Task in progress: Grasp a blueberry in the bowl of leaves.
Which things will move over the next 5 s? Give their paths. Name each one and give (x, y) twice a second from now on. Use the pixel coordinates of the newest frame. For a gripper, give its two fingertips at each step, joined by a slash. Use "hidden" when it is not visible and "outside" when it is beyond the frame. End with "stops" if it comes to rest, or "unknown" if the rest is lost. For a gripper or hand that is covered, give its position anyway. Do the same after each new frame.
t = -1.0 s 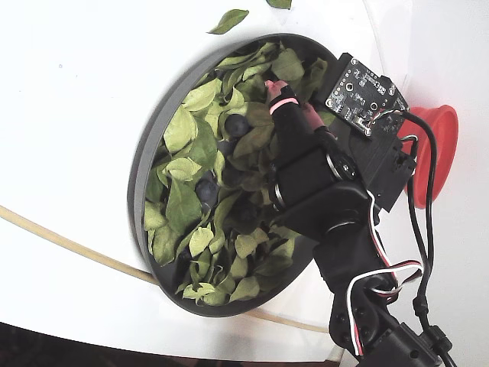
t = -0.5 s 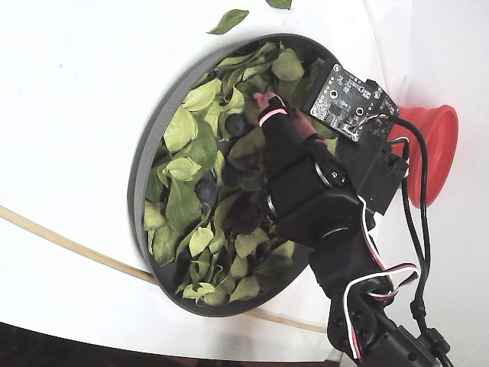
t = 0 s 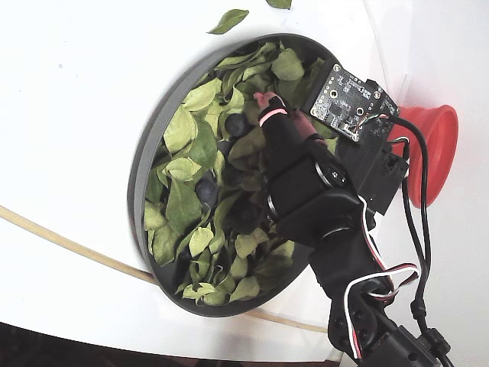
black gripper with pink fingertips: (257, 96)/(292, 112) (259, 98)/(295, 115) (247, 106)/(283, 122) (236, 113)/(272, 129) (224, 121)/(261, 136) (222, 114)/(261, 131) (223, 114)/(261, 130) (215, 121)/(252, 137) (212, 117)/(248, 132) stops

